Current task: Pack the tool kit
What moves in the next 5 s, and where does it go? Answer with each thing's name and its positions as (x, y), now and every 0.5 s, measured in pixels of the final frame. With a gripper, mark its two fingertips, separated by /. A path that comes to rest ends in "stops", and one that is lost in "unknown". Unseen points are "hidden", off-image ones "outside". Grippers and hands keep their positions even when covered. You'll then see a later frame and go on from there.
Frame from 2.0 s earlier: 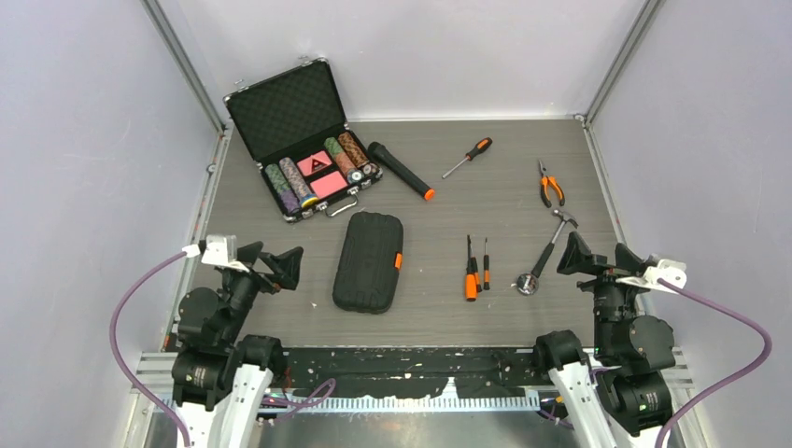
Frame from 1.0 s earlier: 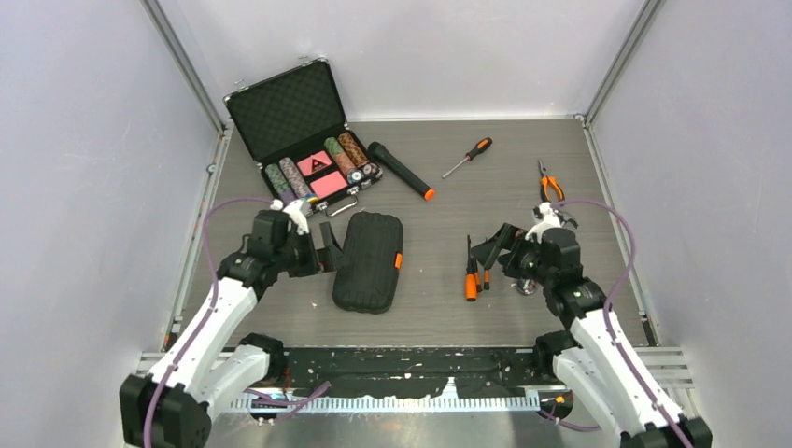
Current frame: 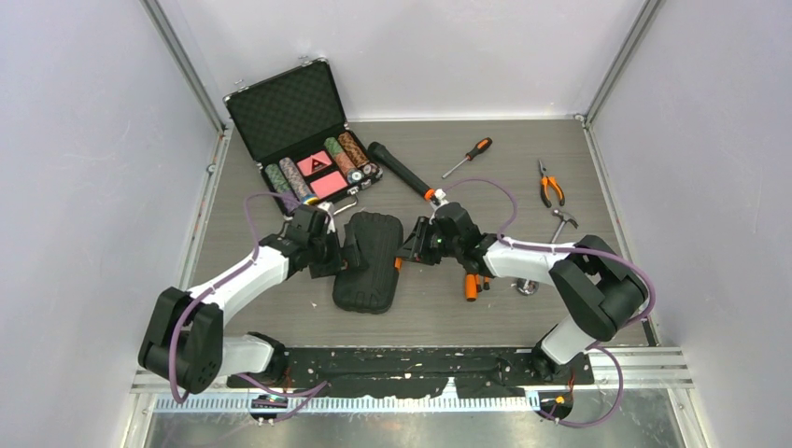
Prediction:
black tool case with orange latch: (369, 262) (369, 262) (368, 262) (370, 262) (376, 261) (379, 261) (380, 261) (381, 260) (382, 259) (385, 258) (387, 252)
robot's left gripper: (338, 272)/(367, 264) (341, 273)/(367, 264) (340, 275)/(366, 264) (340, 274)/(365, 264) (339, 272)/(363, 262) (335, 260)/(365, 250) (342, 264)/(374, 258) (352, 265)/(367, 257) (355, 263)/(366, 255) (354, 262)/(364, 255) (327, 269)/(355, 260)
robot's right gripper: (396, 255)/(401, 256) (396, 257)/(402, 259) (396, 258)/(409, 261) (401, 256)/(407, 256) (409, 251)/(416, 252) (425, 243)/(444, 246) (409, 257)/(430, 265) (400, 256)/(418, 266) (393, 256)/(408, 266) (397, 253)/(414, 260) (393, 245)/(413, 247)

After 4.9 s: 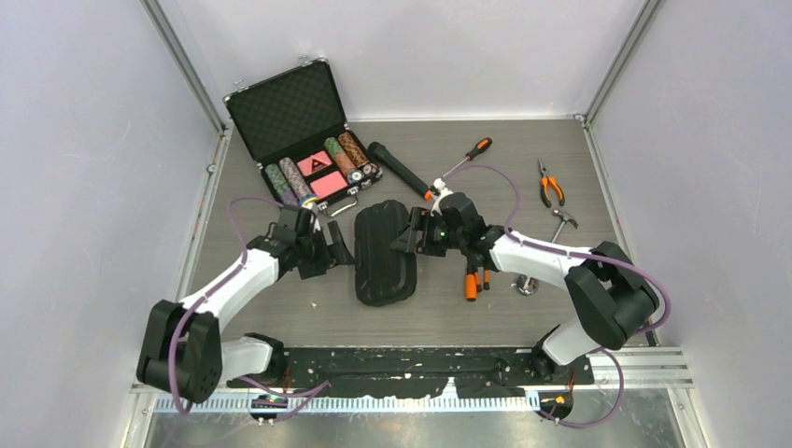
black tool case with orange latch: (386, 252) (393, 251) (388, 254) (386, 256) (377, 259) (371, 261) (370, 261) (372, 257) (371, 254) (367, 249) (363, 243)
robot's left gripper: (327, 271)/(353, 261) (329, 260)/(357, 252) (319, 267)/(347, 260) (318, 272)/(346, 265) (330, 276)/(355, 270) (349, 285)/(371, 278) (357, 284)/(373, 276) (363, 279)/(375, 271) (364, 275)/(377, 268) (366, 273)/(379, 266) (359, 297)/(366, 294)
robot's right gripper: (393, 246)/(413, 248) (392, 243)/(417, 239) (377, 249)/(403, 238) (374, 252)/(400, 240) (366, 254)/(393, 243) (356, 249)/(384, 240) (361, 250)/(382, 245) (368, 246)/(381, 244) (367, 240)/(379, 239) (370, 236)/(374, 236) (356, 235)/(357, 234)

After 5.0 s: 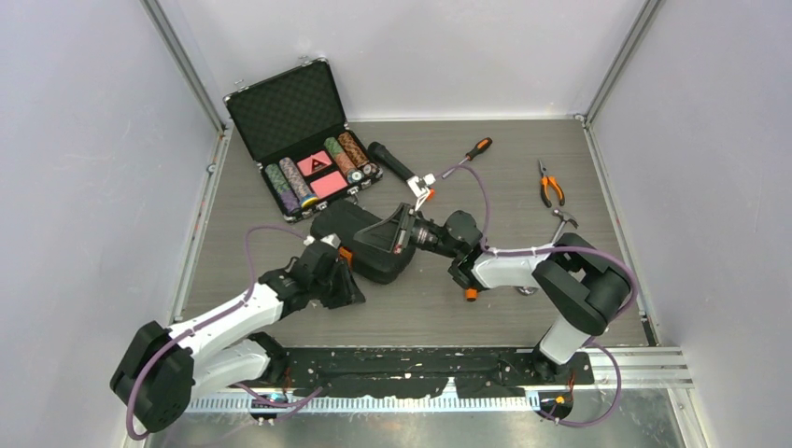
robot's left gripper: (356, 300)/(363, 297) (331, 286)/(353, 277) (322, 284)/(342, 267) (324, 272)/(336, 260) (332, 264)/(334, 263) (319, 285)/(323, 279) (316, 282)/(333, 259) (324, 268)/(341, 246) (332, 266)/(348, 246) (334, 255)/(349, 239) (322, 262)/(339, 243)
robot's right gripper: (356, 234)/(357, 233) (373, 223)/(389, 217) (373, 249)/(396, 238) (373, 250)/(395, 239) (373, 250)/(395, 240) (376, 248)/(398, 241) (383, 250)/(409, 239) (377, 250)/(402, 239) (382, 248)/(395, 246) (390, 247)/(399, 250) (390, 248)/(399, 252)

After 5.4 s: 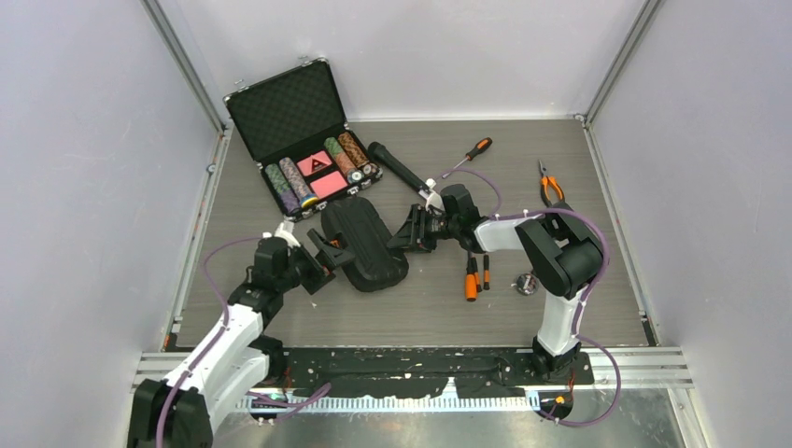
black tool case with orange latch: (364, 244) (358, 244) (350, 250) (366, 260) (401, 269) (406, 269) (406, 265) (404, 260) stops
robot's left gripper: (334, 274)/(352, 255) (347, 266)/(359, 255) (317, 252)/(339, 252) (358, 256)/(377, 267) (376, 257)/(412, 274) (362, 266)/(398, 278) (359, 274)/(393, 276) (371, 280)/(401, 276) (372, 283)/(395, 273) (351, 282)/(371, 270) (365, 271)/(384, 261)
robot's right gripper: (390, 249)/(398, 253) (391, 249)/(399, 252) (414, 243)/(436, 247) (443, 253)/(470, 257) (456, 253)/(483, 258) (442, 261)/(464, 265) (423, 263)/(442, 270) (415, 253)/(431, 259) (401, 237)/(412, 241) (393, 233)/(411, 236) (412, 245)/(437, 249)

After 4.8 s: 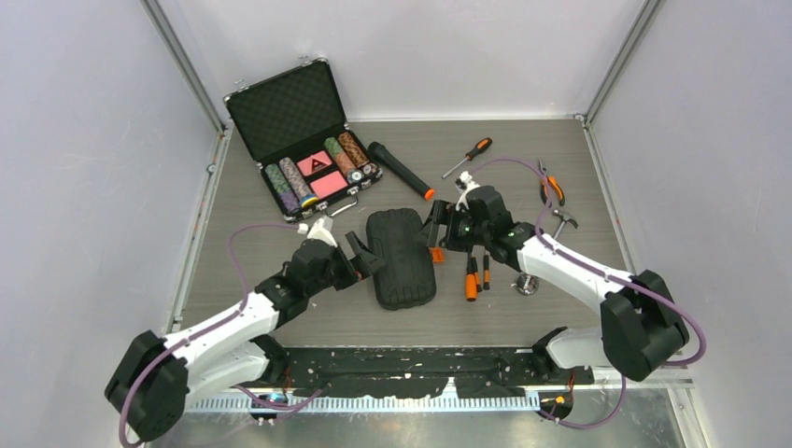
black tool case with orange latch: (401, 259) (401, 258) (403, 255) (402, 257) (401, 257) (397, 255) (392, 252) (385, 254) (379, 258) stops
robot's left gripper: (361, 271)/(384, 259) (376, 271)/(385, 264) (376, 272)/(387, 260) (366, 273)/(383, 259) (366, 275)/(387, 261) (373, 271)/(391, 257) (371, 273)/(388, 259) (364, 275)/(380, 263) (349, 275)/(366, 265) (339, 265)/(353, 257) (345, 275)/(362, 264)
robot's right gripper: (414, 239)/(439, 243) (407, 250)/(431, 253) (407, 241)/(427, 244) (400, 244)/(420, 246) (407, 250)/(432, 253) (403, 247)/(426, 250) (395, 232)/(412, 237) (382, 233)/(395, 238) (365, 239)/(379, 243) (347, 250)/(365, 253) (393, 223)/(419, 225)

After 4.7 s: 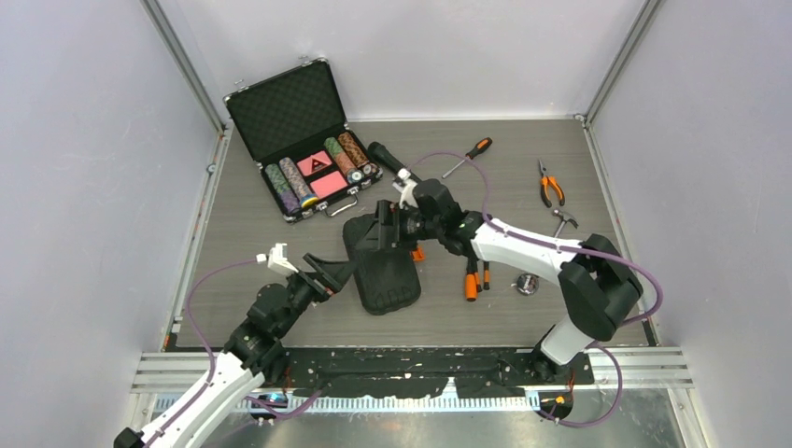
black tool case with orange latch: (381, 264) (381, 262) (381, 262) (385, 261) (388, 256) (389, 253) (402, 265) (406, 271) (400, 275) (396, 278) (393, 276)
robot's left gripper: (339, 271)/(355, 261) (341, 268)/(353, 258) (346, 281)/(348, 279) (358, 277)/(359, 276) (363, 272)/(364, 271) (367, 269)/(367, 268) (373, 254)/(374, 253) (329, 248)/(347, 237) (294, 245)/(322, 232) (325, 268)/(353, 263) (329, 286)/(344, 284)
robot's right gripper: (359, 245)/(381, 247) (391, 230)/(417, 232) (382, 234)/(405, 236) (383, 235)/(406, 237) (382, 226)/(403, 226) (376, 217)/(391, 217) (356, 249)/(364, 250) (361, 251)/(372, 251) (349, 258)/(370, 251) (425, 244)/(451, 238) (452, 269)/(466, 266)

